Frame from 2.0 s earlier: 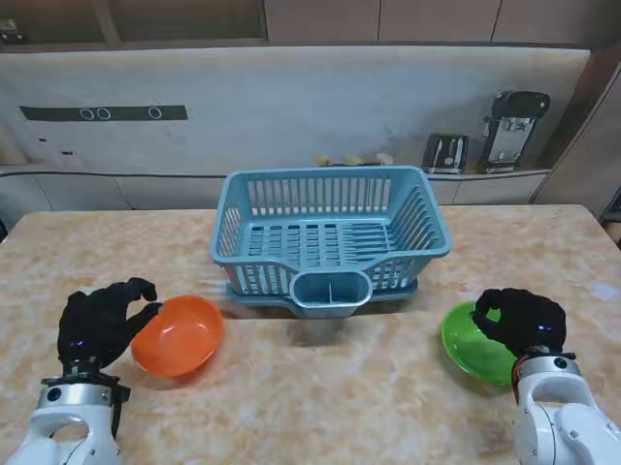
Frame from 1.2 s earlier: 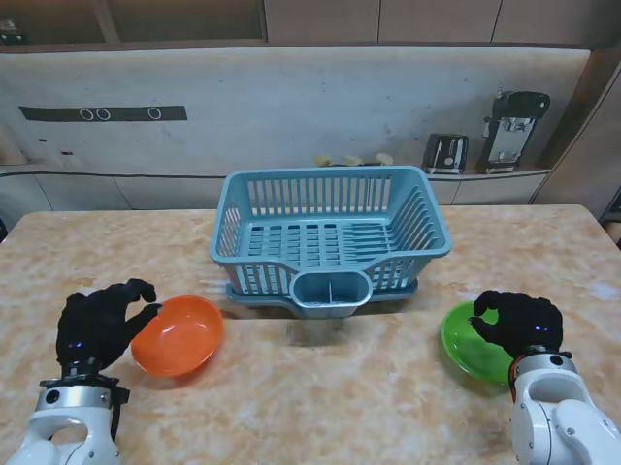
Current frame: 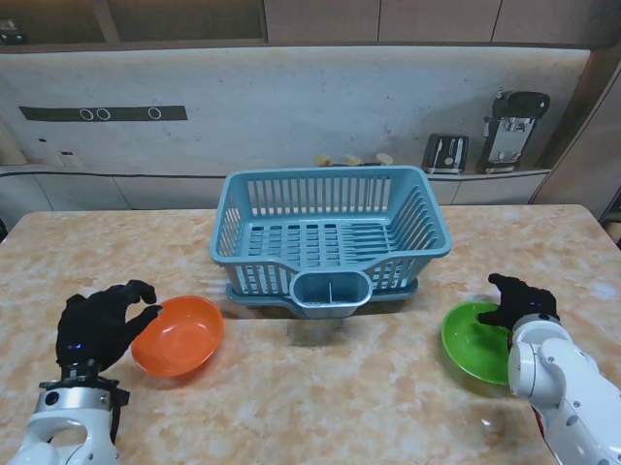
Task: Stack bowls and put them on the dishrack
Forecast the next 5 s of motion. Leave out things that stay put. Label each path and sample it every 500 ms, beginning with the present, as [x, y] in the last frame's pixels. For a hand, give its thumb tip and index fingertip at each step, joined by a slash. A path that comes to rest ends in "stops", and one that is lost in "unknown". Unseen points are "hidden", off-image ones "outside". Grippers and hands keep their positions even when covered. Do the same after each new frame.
green bowl: [486, 342] [484, 336] [483, 339] [480, 344] [479, 349] [453, 345] [409, 361] [370, 378] [347, 394] [330, 403] [323, 407]
right robot hand: [477, 317]/[490, 279] [475, 318]/[484, 294] [486, 324]/[488, 296] [489, 320]/[488, 298] [492, 317]/[488, 299] [466, 311]/[463, 294] [418, 324]/[414, 308] [375, 337]/[368, 323] [349, 352]/[342, 337] [330, 359]/[322, 346] [320, 364]/[312, 349]

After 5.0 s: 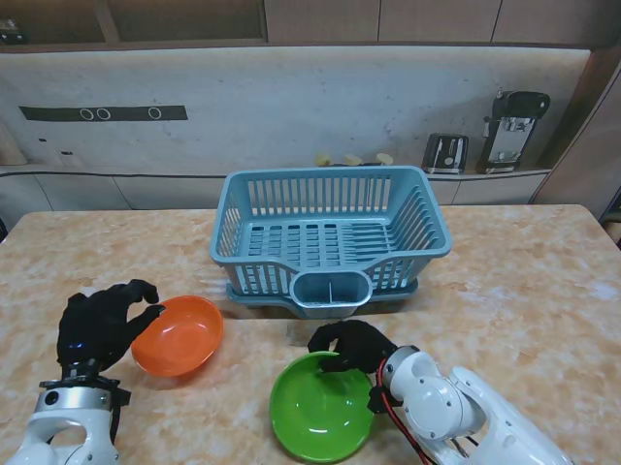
green bowl: [323, 407] [326, 403] [331, 400] [333, 402] [339, 400] stops
left robot hand: [164, 307]/[154, 300] [164, 307]/[155, 300] [164, 307]/[155, 300] [164, 307]/[155, 301] [165, 309]/[157, 302] [163, 311]/[154, 298] [157, 316]/[140, 291] [155, 327]/[124, 296] [160, 335]/[123, 310] [164, 344]/[134, 325] [150, 343]/[136, 320]
right robot hand: [320, 364]/[312, 349] [321, 360]/[315, 345] [321, 359]/[319, 344] [333, 358]/[333, 344] [361, 357]/[364, 343] [388, 352]/[393, 338] [397, 351]/[404, 338] stops

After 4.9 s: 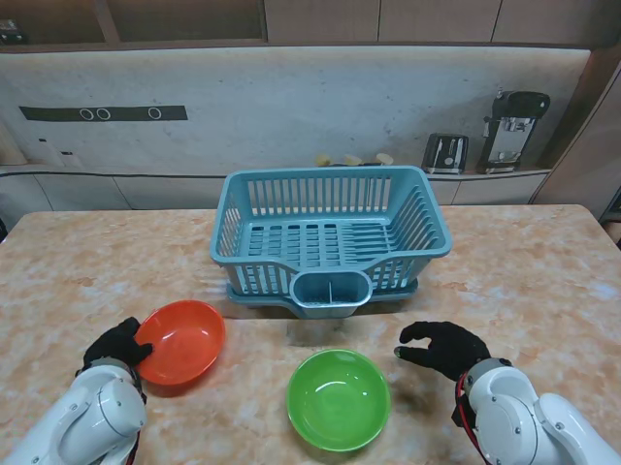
orange bowl: [179, 342] [170, 339] [167, 331] [187, 342] [236, 368] [284, 395] [322, 402] [333, 389] [334, 388] [336, 390] [339, 398]
left robot hand: [152, 347]/[137, 323] [140, 328]/[133, 308] [135, 314]/[128, 296] [156, 320]/[149, 301] [208, 338]/[205, 319] [260, 357]/[261, 336] [301, 362]/[305, 340] [312, 350]/[315, 331] [317, 351]/[319, 332] [322, 355]/[323, 335] [325, 352]/[325, 328]

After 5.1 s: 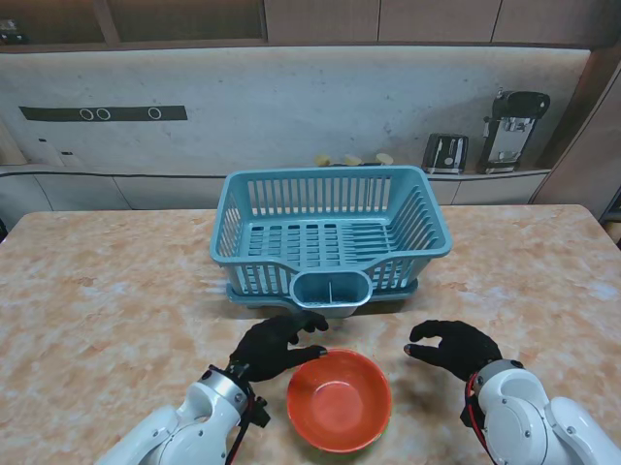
green bowl: [340, 403] [341, 405] [341, 405] [341, 405] [341, 405] [338, 409] [327, 412] [314, 409] [306, 394] [300, 368] [311, 317]
orange bowl: [340, 400] [342, 405] [342, 405] [342, 405] [342, 405] [338, 407] [325, 407] [312, 404] [306, 391] [300, 365] [311, 314]
left robot hand: [325, 351]/[325, 326] [312, 346]/[308, 322] [311, 377]/[299, 343] [318, 390]/[302, 354] [327, 393]/[311, 357] [319, 395]/[314, 358] [306, 384]/[311, 351] [300, 373]/[305, 345] [288, 355]/[291, 333] [274, 331]/[275, 308] [282, 281]/[280, 259]
right robot hand: [406, 348]/[412, 338] [406, 348]/[412, 338] [406, 348]/[412, 338] [405, 350]/[411, 340] [405, 350]/[411, 340] [405, 349]/[411, 339] [405, 350]/[411, 340] [407, 349]/[414, 340] [418, 347]/[425, 338] [425, 345]/[433, 337] [425, 344]/[433, 336]

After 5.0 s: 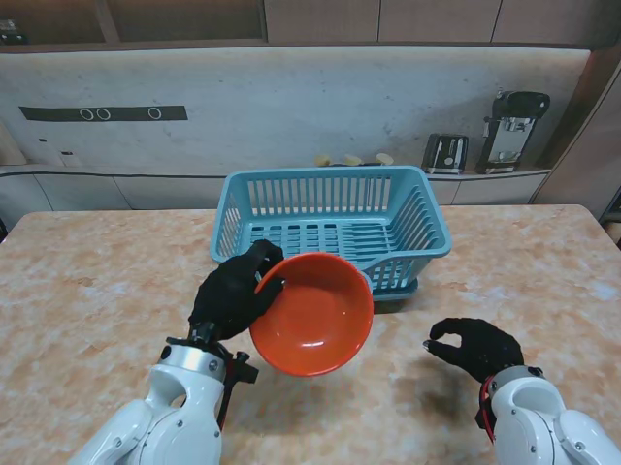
green bowl: [311, 317] [323, 252] [319, 216] [316, 213] [315, 212] [309, 218] [306, 225] [308, 229] [305, 232] [302, 234] [290, 233]
orange bowl: [311, 314] [323, 249] [319, 213] [316, 210] [315, 209] [309, 215] [306, 222] [308, 226] [304, 230] [298, 232] [290, 229]
left robot hand: [282, 281]/[280, 259] [296, 218]/[294, 196] [295, 186]/[292, 165] [298, 182]/[299, 160] [301, 181]/[303, 159] [297, 187]/[300, 165] [296, 195]/[300, 172] [298, 200]/[302, 178] [297, 204]/[302, 183] [301, 205]/[301, 187] [306, 202]/[302, 184]

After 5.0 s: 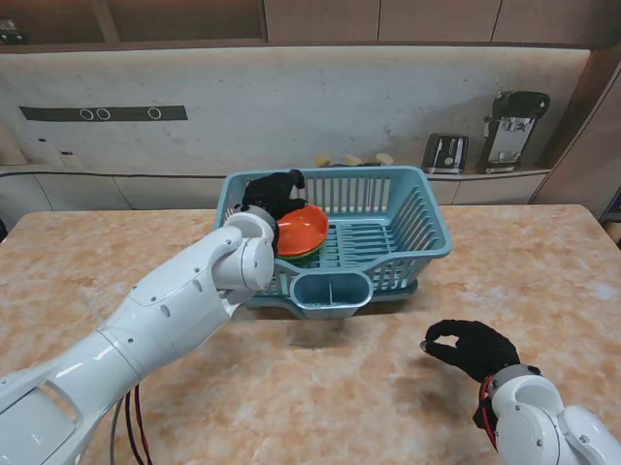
left robot hand: [306, 202]/[302, 184] [310, 194]/[305, 177] [301, 199]/[297, 182] [293, 225]/[288, 208] [272, 259]/[267, 243] [241, 281]/[232, 268] [218, 295]/[208, 283] [200, 306]/[189, 294] [199, 317]/[189, 306] [204, 320]/[195, 309] [209, 321]/[200, 311]
right robot hand: [422, 345]/[429, 338] [422, 345]/[429, 338] [418, 346]/[424, 339] [413, 346]/[420, 339] [414, 346]/[420, 339] [415, 346]/[422, 339] [416, 346]/[423, 339] [422, 344]/[429, 337] [424, 341]/[432, 333] [429, 337]/[437, 329] [436, 334]/[442, 327]

